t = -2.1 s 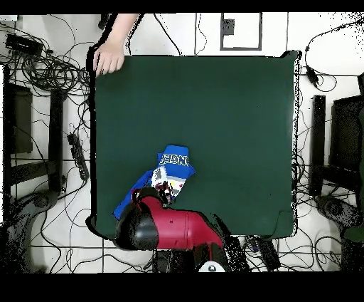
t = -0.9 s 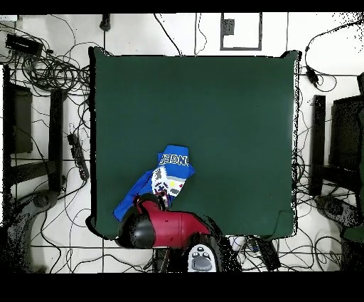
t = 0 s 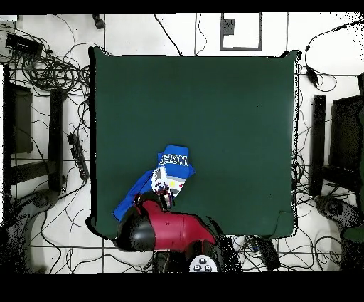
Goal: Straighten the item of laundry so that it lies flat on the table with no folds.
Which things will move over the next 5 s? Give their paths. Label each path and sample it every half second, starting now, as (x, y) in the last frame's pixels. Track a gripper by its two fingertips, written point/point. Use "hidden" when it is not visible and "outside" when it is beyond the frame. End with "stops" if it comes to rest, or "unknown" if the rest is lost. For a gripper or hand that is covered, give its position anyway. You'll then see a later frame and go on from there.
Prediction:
gripper: (153, 190)/(165, 188) (149, 189)/(161, 187) (141, 183)/(153, 182) (149, 176)/(161, 176) (156, 179)/(167, 180) (154, 178)/(164, 179) (150, 163)/(161, 163) (153, 150)/(164, 151) (165, 146)/(176, 147) (172, 151)/(182, 152) (174, 151)/(177, 152)

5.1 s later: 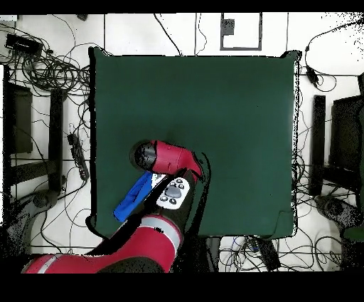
blue printed T-shirt: (158, 186) (158, 186) (158, 170) (176, 131) (201, 105) (214, 105) (212, 106) stops
gripper: (175, 151)/(176, 151) (176, 150)/(176, 150) (189, 134)/(189, 134) (205, 103)/(205, 103) (222, 87)/(222, 87) (259, 104)/(259, 104) (235, 119)/(235, 119) (200, 112)/(203, 112) (182, 114)/(193, 113) (184, 113)/(195, 113) (170, 121)/(181, 121)

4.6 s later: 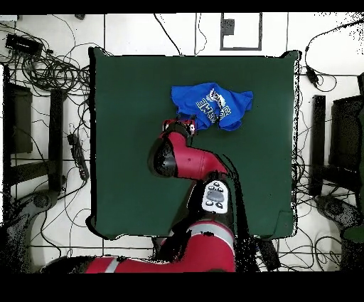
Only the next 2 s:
gripper: (182, 114)/(193, 114) (168, 122)/(178, 122) (168, 128)/(179, 128) (178, 131)/(189, 131) (177, 132)/(187, 132)

